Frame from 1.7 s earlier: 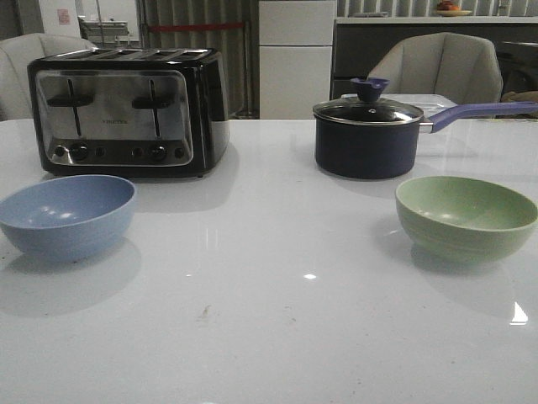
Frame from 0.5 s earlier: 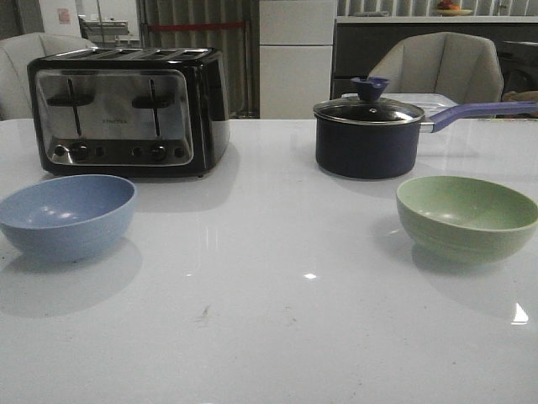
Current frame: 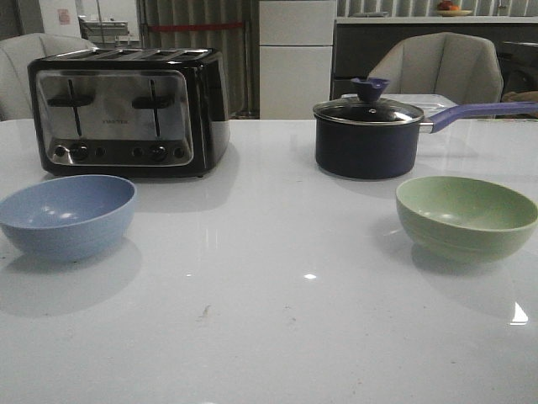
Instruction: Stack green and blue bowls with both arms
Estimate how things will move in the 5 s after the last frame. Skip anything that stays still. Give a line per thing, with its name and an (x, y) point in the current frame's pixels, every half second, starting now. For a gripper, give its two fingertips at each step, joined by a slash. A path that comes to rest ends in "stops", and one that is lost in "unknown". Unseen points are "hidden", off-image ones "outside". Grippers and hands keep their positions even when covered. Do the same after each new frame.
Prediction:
green bowl: (467, 219) (467, 219) (467, 219) (467, 219) (467, 219) (463, 217) (459, 214) (395, 180) (295, 227) (265, 256) (265, 260)
robot's right gripper: outside outside outside outside outside (499, 221)/outside (506, 225)/(527, 226) (459, 158)/(477, 157) (322, 226)/(339, 225) (301, 249)/(332, 247) (308, 159)/(346, 157)

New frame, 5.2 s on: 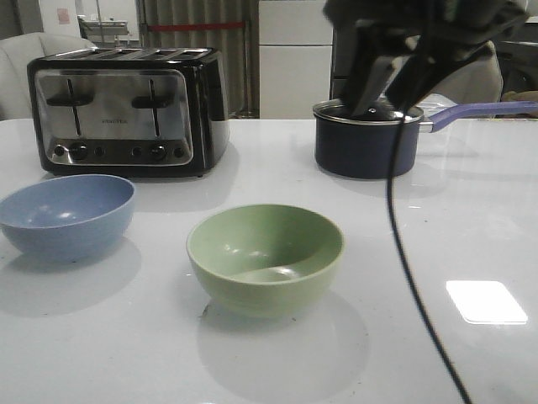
blue bowl: (67, 217) (67, 217) (67, 217) (67, 217) (67, 217) (67, 217) (67, 217) (68, 178) (203, 124) (251, 168) (268, 223)
robot's left gripper: outside outside outside outside outside outside/(31, 197) (1, 233)/(30, 231) (14, 205)/(27, 203) (152, 112)/(162, 112) (228, 192)/(237, 194) (224, 212)/(234, 215)
robot's right gripper: (343, 118)/(382, 115) outside outside stops

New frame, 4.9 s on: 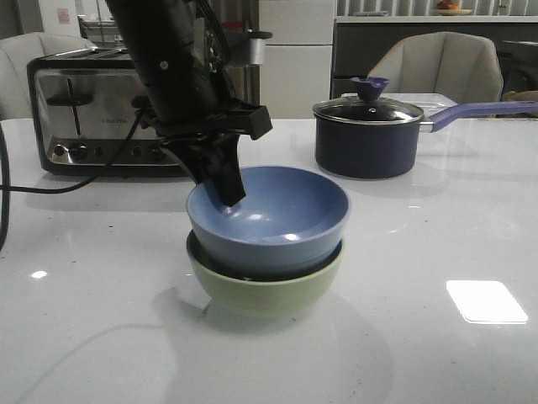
blue bowl: (268, 221) (266, 228) (264, 235) stops
robot's left gripper: (225, 207)/(234, 210) (212, 208)/(241, 216) (141, 81)/(174, 86) outside outside outside outside outside outside outside outside

